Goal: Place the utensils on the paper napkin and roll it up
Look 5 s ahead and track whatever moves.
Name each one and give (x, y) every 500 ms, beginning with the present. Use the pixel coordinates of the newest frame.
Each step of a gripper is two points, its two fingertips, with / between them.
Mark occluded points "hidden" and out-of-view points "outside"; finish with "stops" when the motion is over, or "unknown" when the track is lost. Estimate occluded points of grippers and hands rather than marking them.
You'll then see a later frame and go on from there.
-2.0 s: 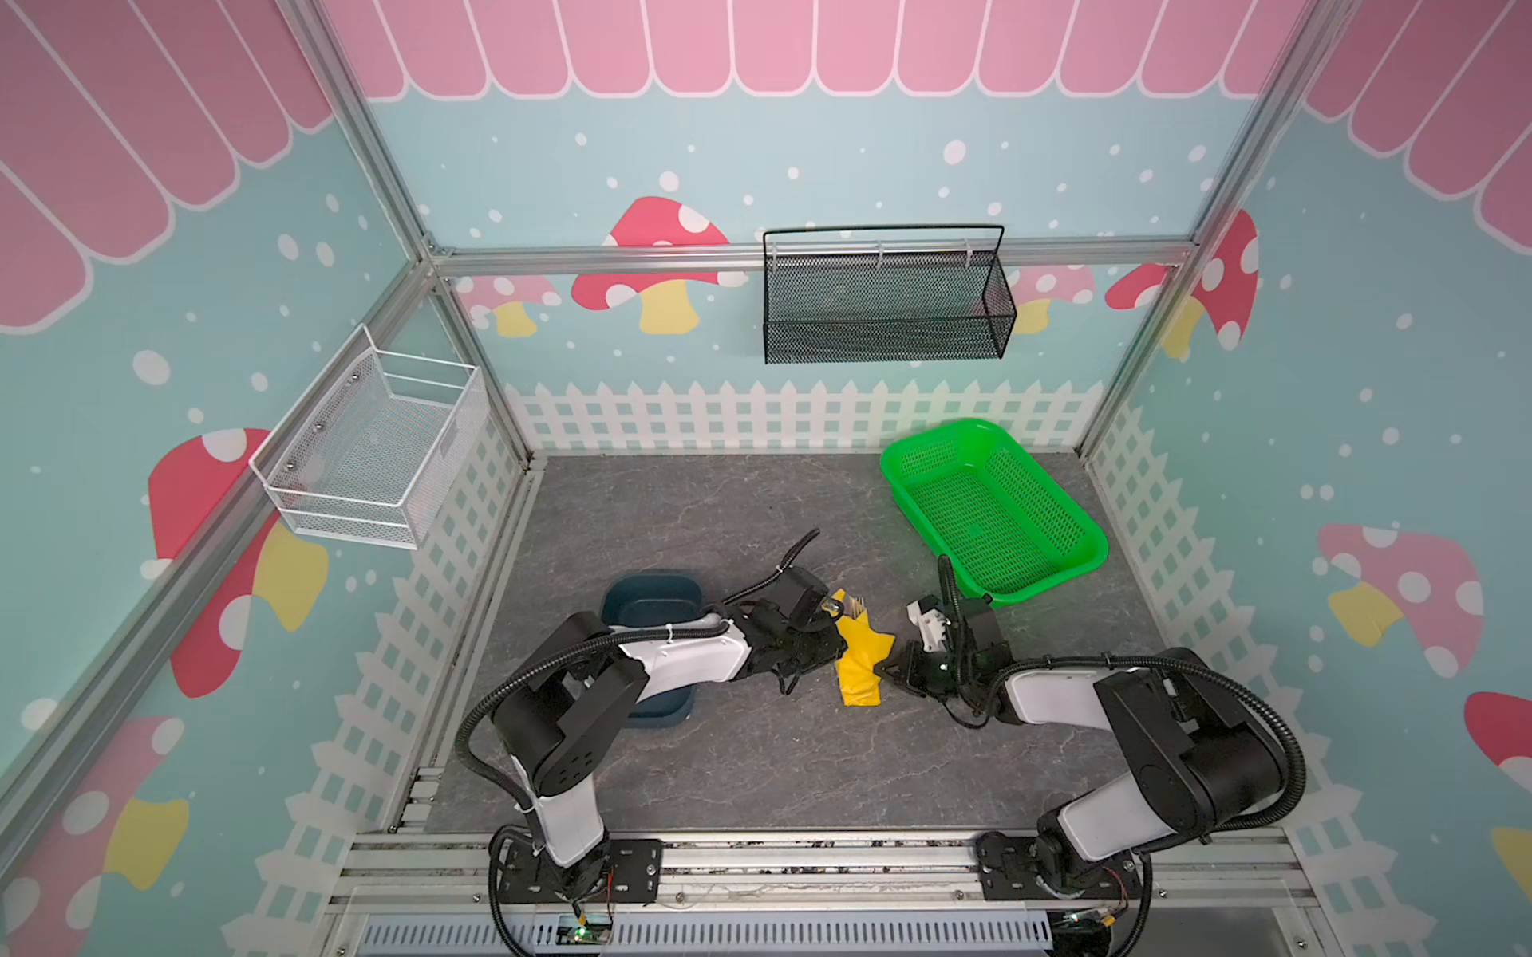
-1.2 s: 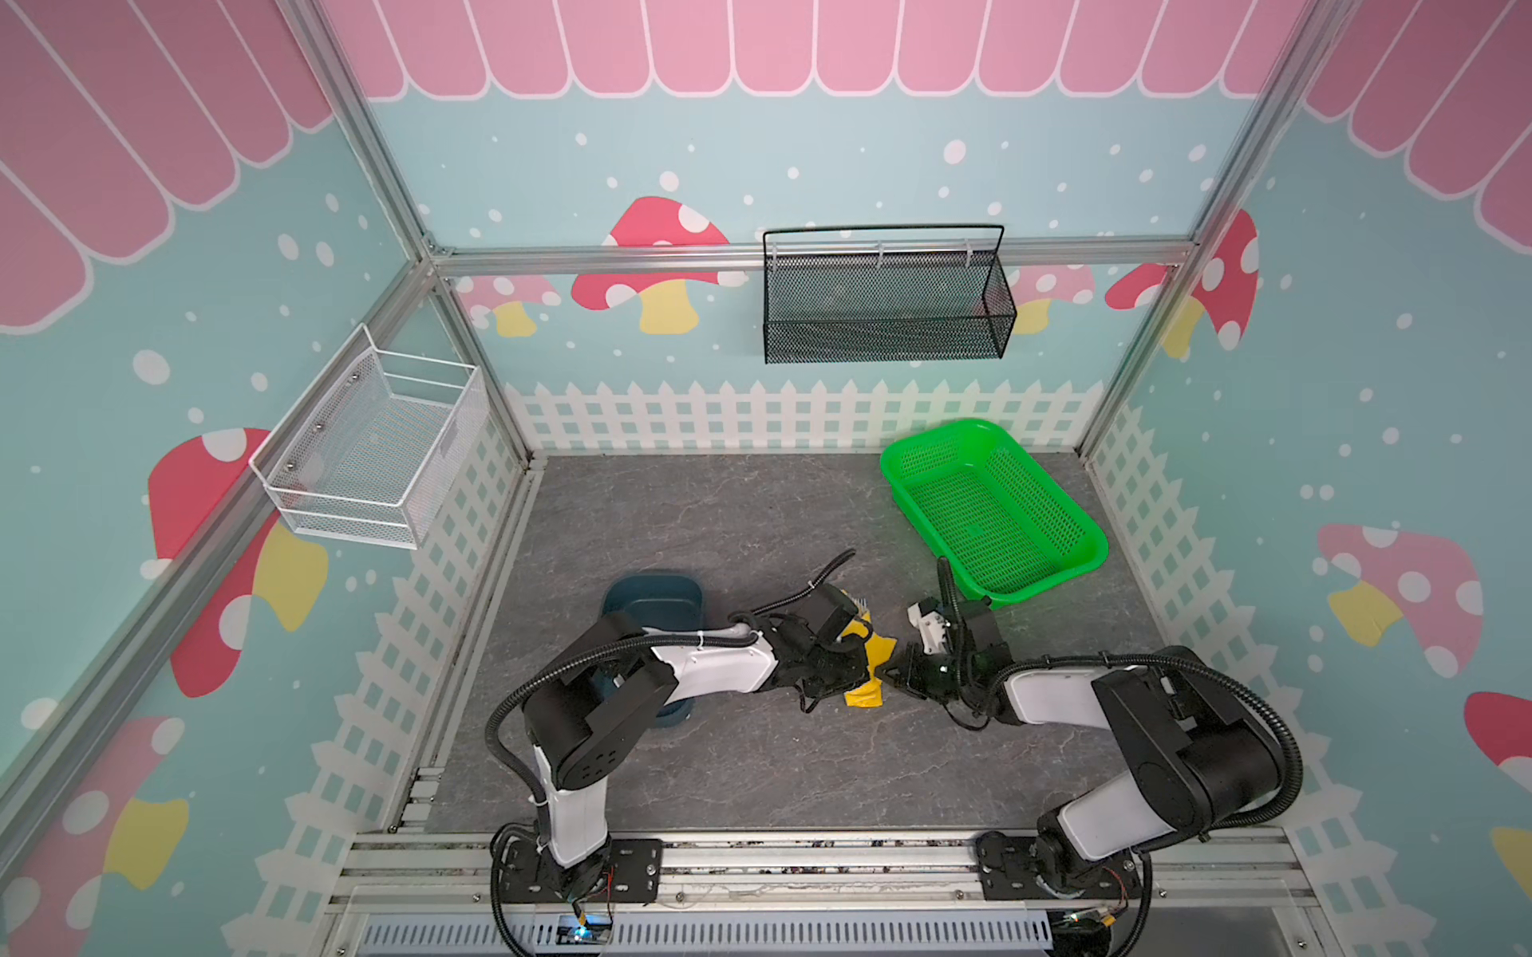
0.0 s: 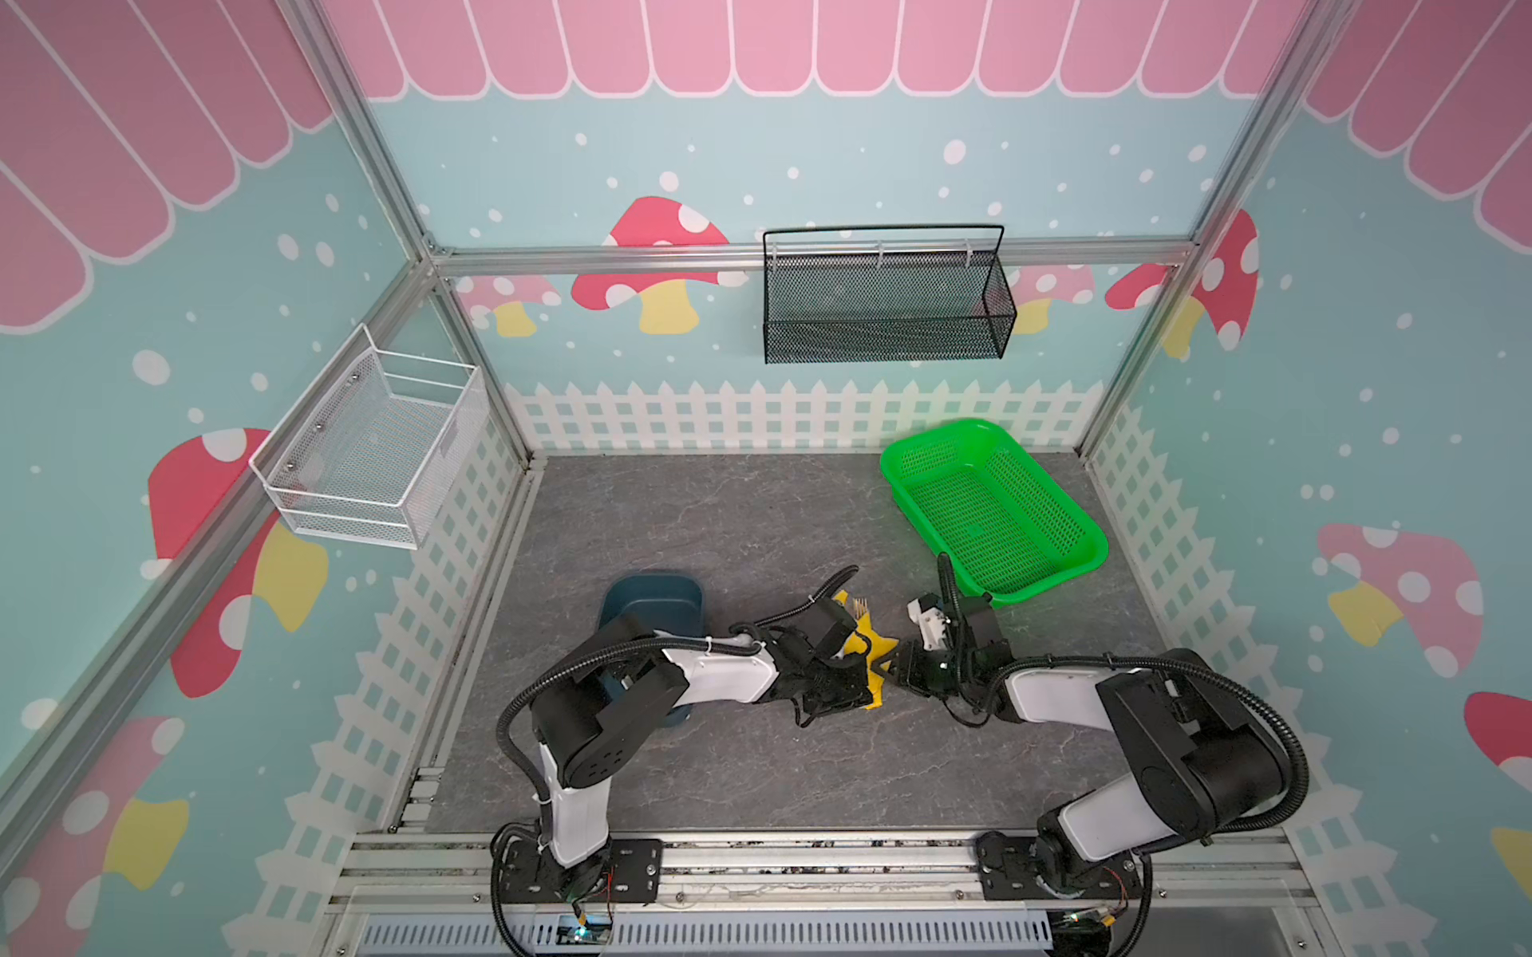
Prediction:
yellow napkin roll with utensils: (862, 653) (862, 653) (862, 653) (862, 653) (862, 652) (862, 651) (862, 649) (862, 647) (861, 641) (856, 617) (852, 593)
robot's left gripper: (870, 702)/(870, 702) (870, 701)/(870, 701) (852, 675)/(859, 672) (859, 672)/(861, 671) (859, 673)/(861, 672) (860, 673)/(862, 672) (840, 669)/(852, 665) (811, 658)/(824, 652) (810, 656)/(826, 647) (806, 652)/(833, 636) (821, 605)/(841, 589)
robot's right gripper: (874, 664)/(882, 669) (875, 659)/(877, 660) (877, 660)/(877, 660) (876, 660)/(879, 662) (865, 652)/(873, 658) (865, 655)/(868, 657) (864, 653)/(865, 653) (866, 649)/(866, 649) (866, 642)/(866, 642) (865, 631)/(865, 631) (857, 597)/(857, 597)

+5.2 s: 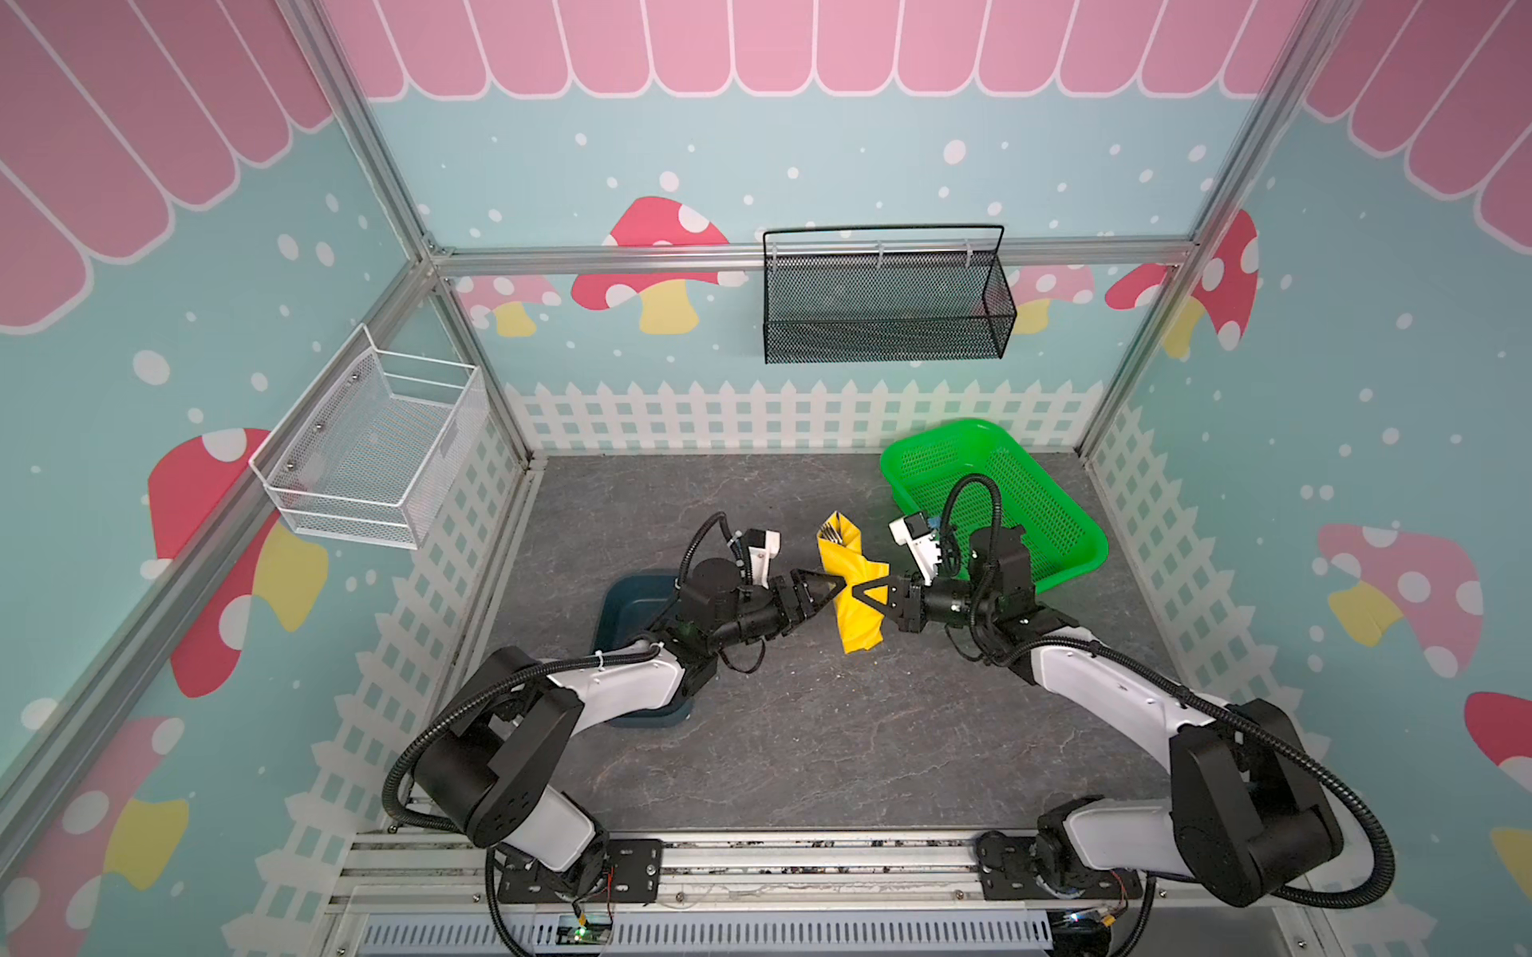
robot's left gripper: (825, 599)/(844, 584) (843, 583)/(857, 571) (851, 581)/(861, 571) (858, 572)/(861, 568) stops

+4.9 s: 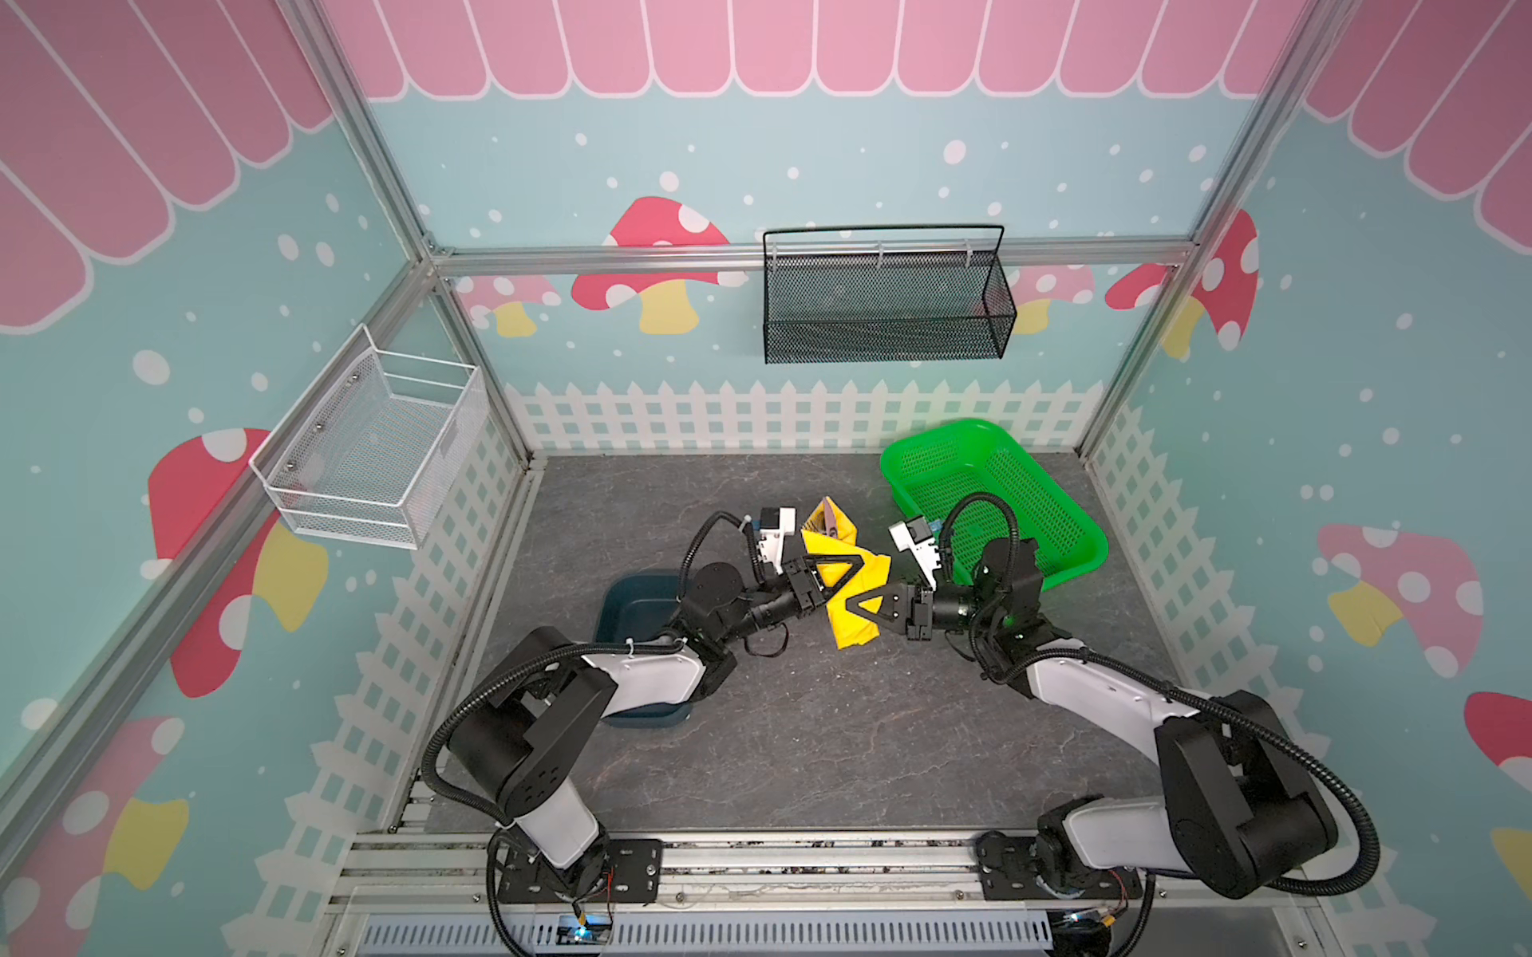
robot's right gripper: (848, 607)/(848, 607) (849, 608)/(849, 606) (866, 594)/(867, 590) (868, 585)/(868, 585) (882, 570)/(888, 567) (869, 571)/(877, 564) (850, 580)/(860, 571) (859, 574)/(873, 562) (860, 584)/(875, 569) (838, 590)/(853, 574) (833, 597)/(849, 580)

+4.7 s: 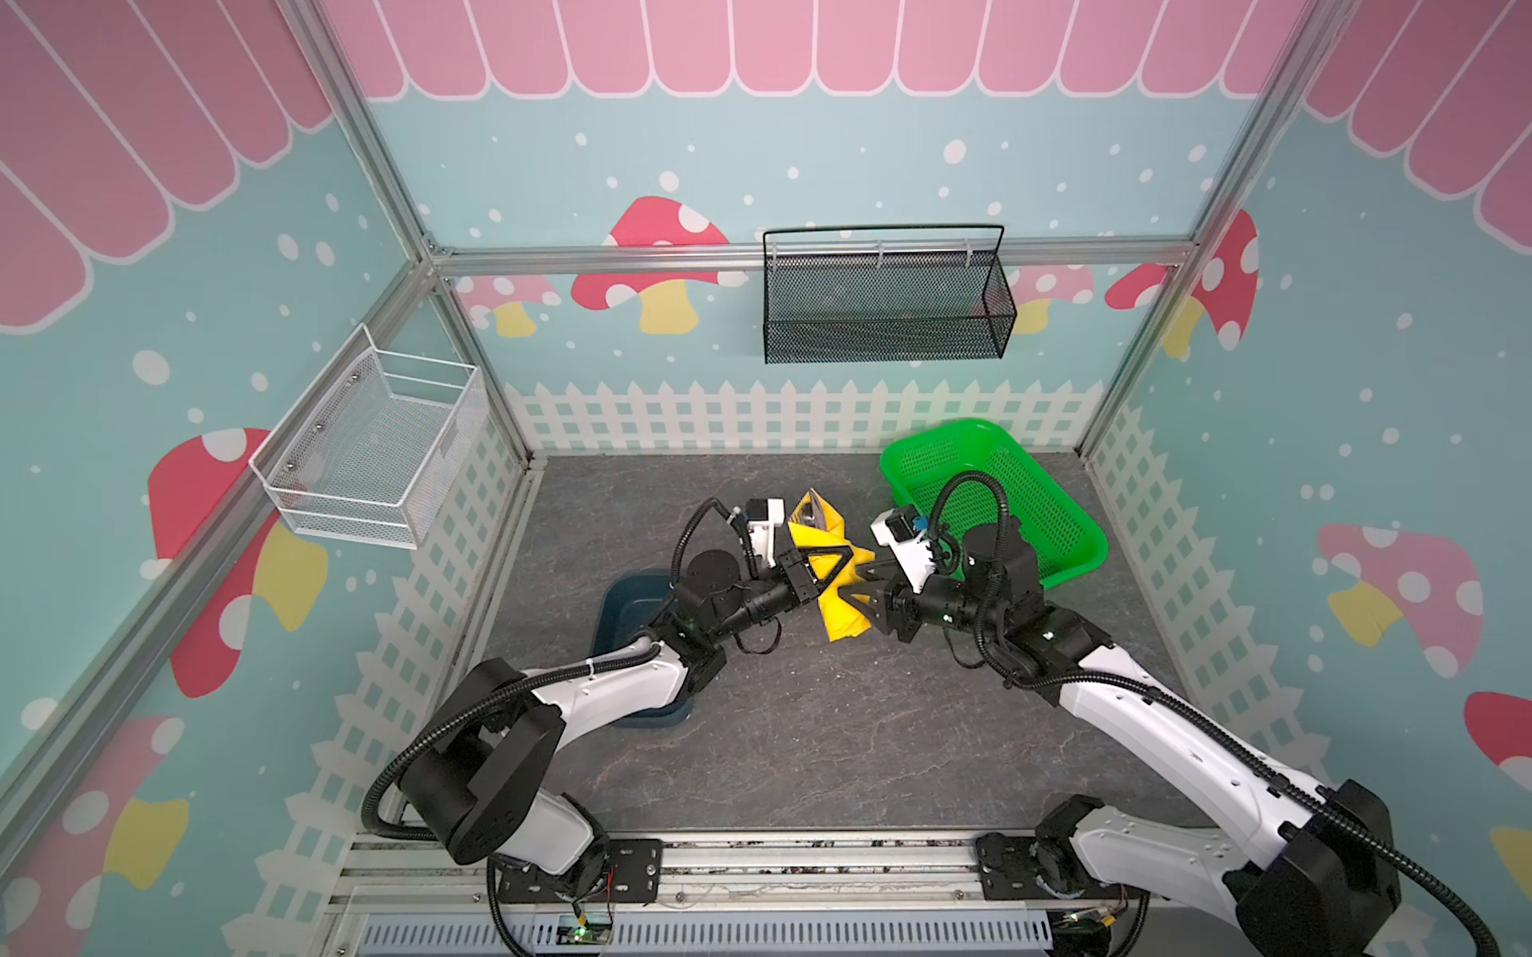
robot's right gripper: (836, 593)/(852, 577) (833, 598)/(849, 581) (827, 606)/(841, 590) (822, 615)/(832, 599) stops

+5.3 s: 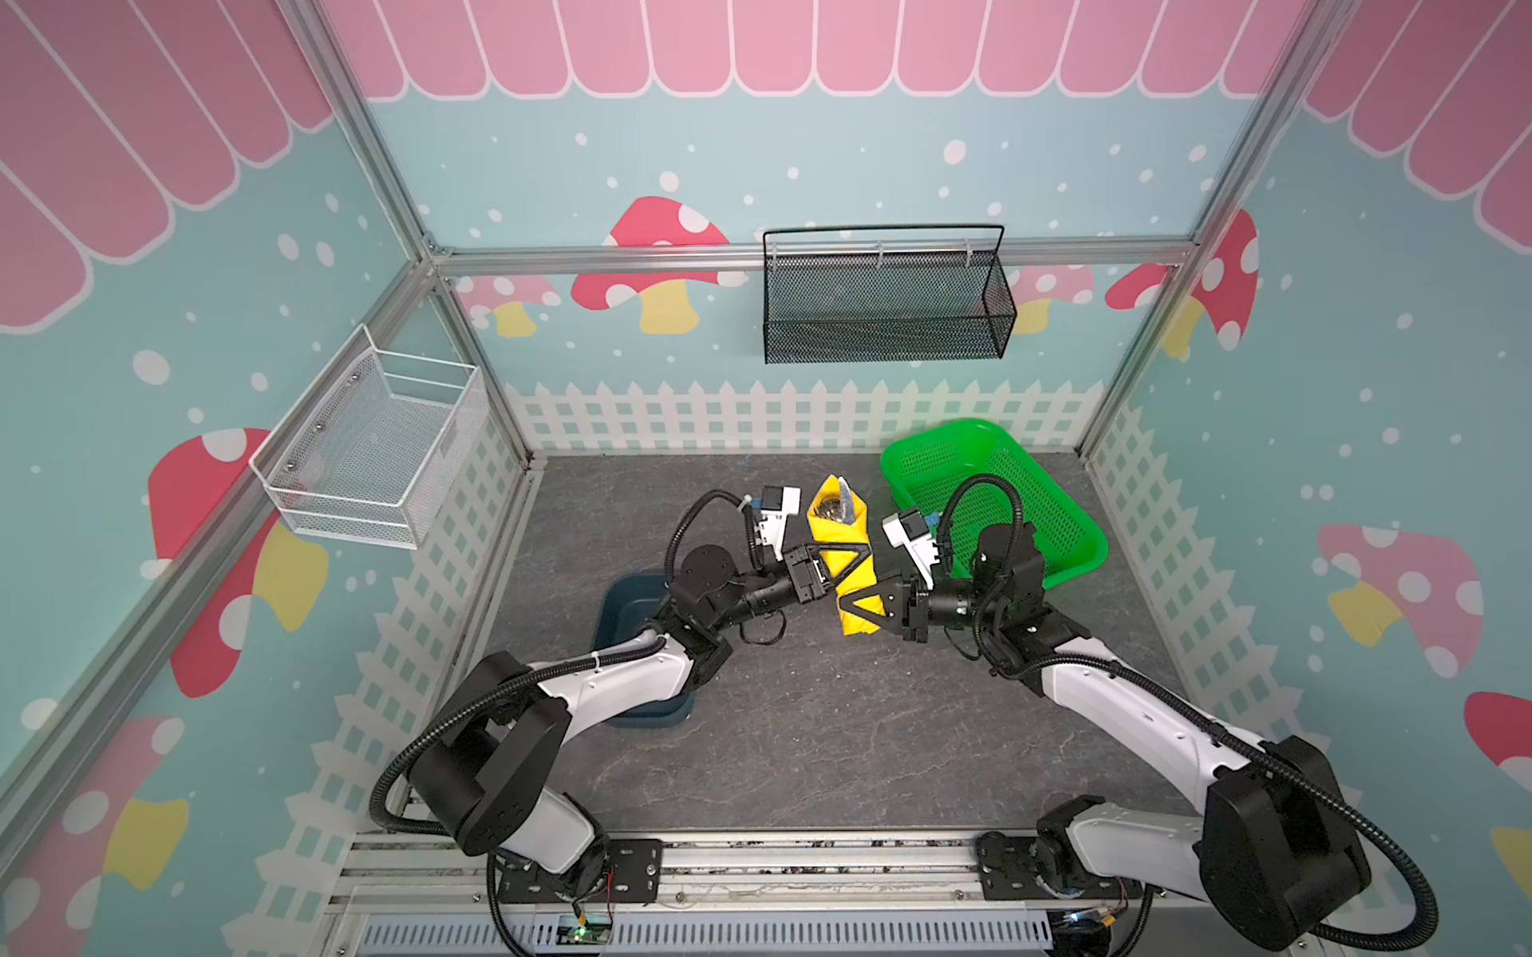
green plastic basket: (991, 510) (991, 510) (991, 510) (991, 510) (991, 510) (991, 510) (991, 510) (991, 510) (989, 511) (981, 523) (967, 542)
robot's right gripper: (841, 604)/(841, 602) (842, 605)/(843, 600) (843, 609)/(841, 600) (843, 607)/(843, 604) (843, 606)/(843, 604) (843, 603)/(842, 601) (847, 604)/(846, 596) (893, 575)/(902, 565) (944, 543)/(977, 547) (937, 561)/(968, 566) (903, 597)/(923, 600)

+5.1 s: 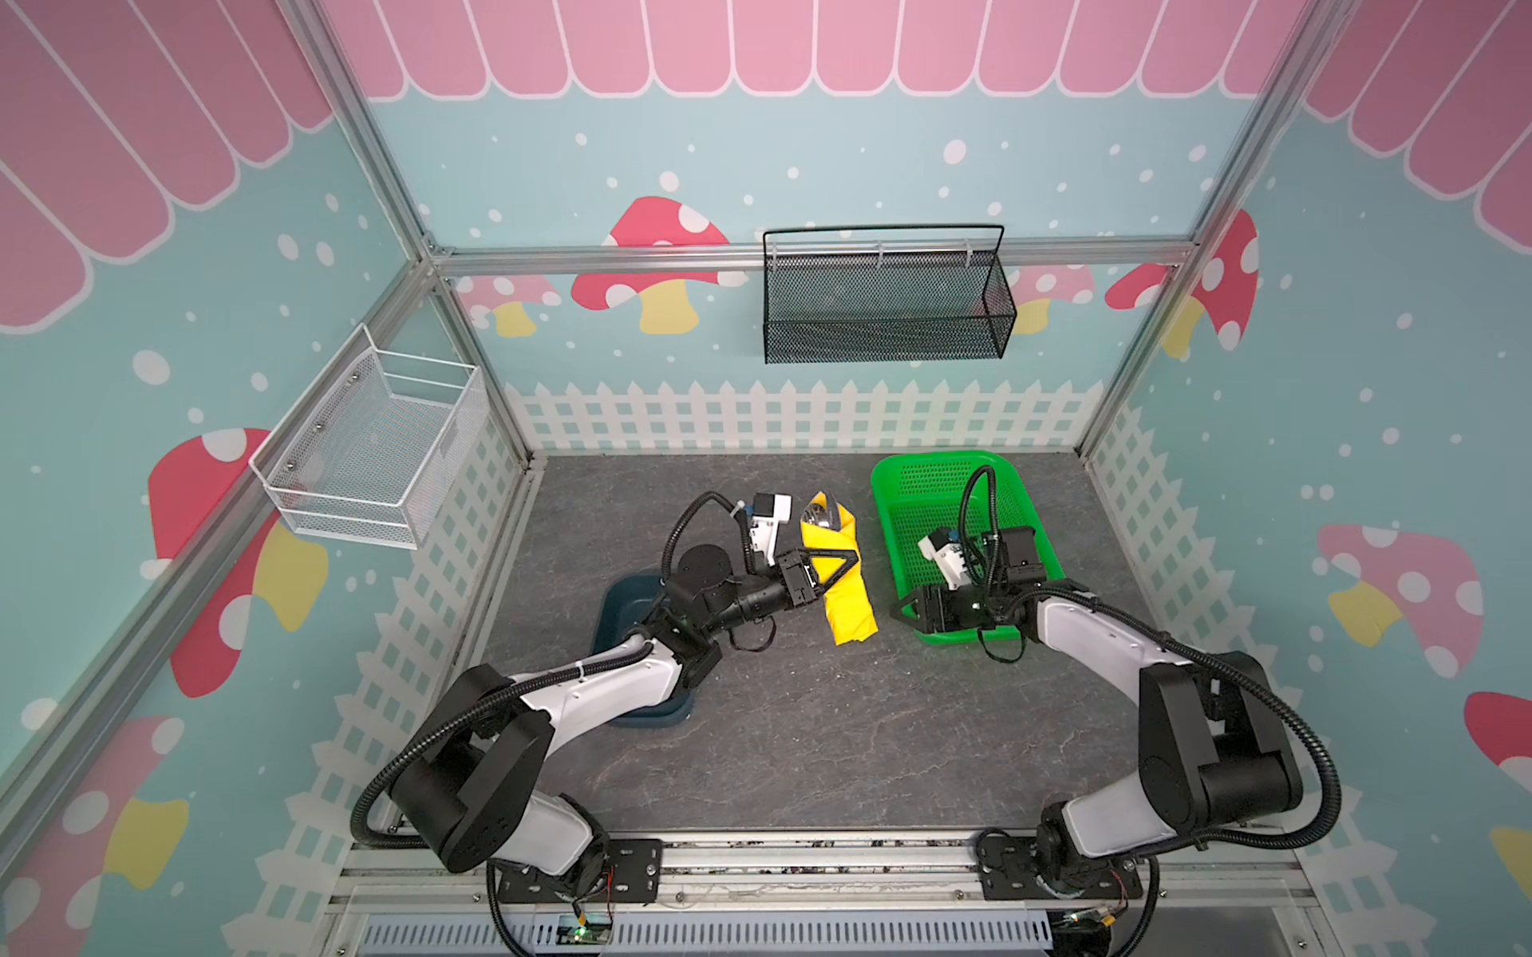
yellow napkin roll with utensils: (838, 567) (838, 567) (876, 548) (934, 567) (946, 577) (958, 581) (958, 593) (958, 600) stops
green plastic basket: (965, 545) (941, 579) (946, 579) (946, 581) (924, 574) stops
robot's left gripper: (854, 559)/(856, 558) (855, 557)/(857, 556) (893, 541)/(896, 540) (948, 560)/(951, 559) (959, 569)/(962, 568) (968, 573)/(971, 572) (968, 585)/(971, 584) (966, 590)/(969, 589) (962, 595)/(970, 592) (957, 595)/(974, 588) (946, 595)/(972, 586)
robot's right gripper: (893, 608)/(912, 610) (856, 650)/(871, 648) (964, 570)/(992, 576) (1010, 564)/(1034, 581) (989, 555)/(1005, 567) (988, 563)/(1004, 576) (995, 562)/(1017, 578) stops

